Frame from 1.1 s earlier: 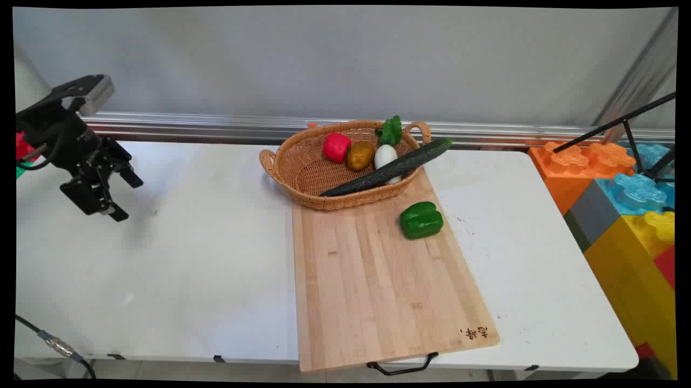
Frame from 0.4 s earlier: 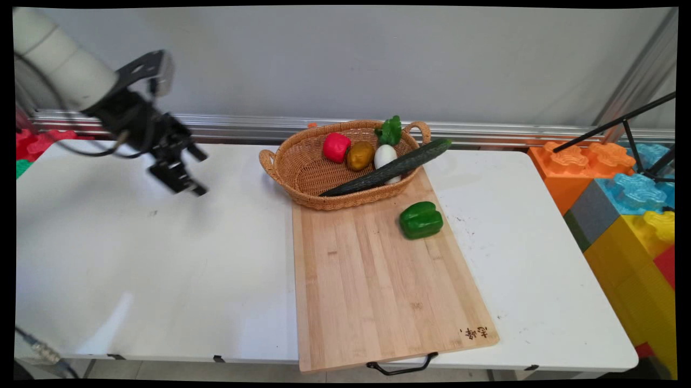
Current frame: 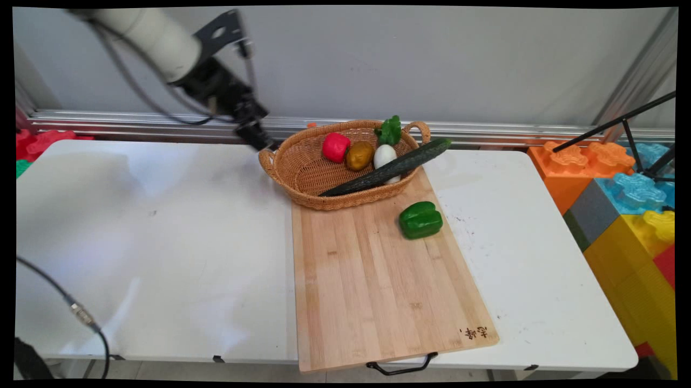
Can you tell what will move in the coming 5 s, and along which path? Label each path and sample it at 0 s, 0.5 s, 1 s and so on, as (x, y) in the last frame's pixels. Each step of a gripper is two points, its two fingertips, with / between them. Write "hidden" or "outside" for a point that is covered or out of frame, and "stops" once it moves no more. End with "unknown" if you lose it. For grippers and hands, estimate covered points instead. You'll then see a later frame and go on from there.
brown potato: (360, 155) (360, 155) (360, 155) (360, 155) (359, 155) (358, 152) (359, 140) (362, 118) (385, 133) (410, 186) (425, 225)
black robot gripper: (273, 148)/(266, 115) (316, 138)/(305, 110) (345, 148)/(333, 121) (360, 158)/(349, 132) (361, 163)/(353, 137) (362, 161)/(354, 140) (366, 145)/(358, 129) (371, 122)/(362, 107) (396, 134)/(386, 118) (423, 191)/(414, 171) (438, 232)/(430, 211)

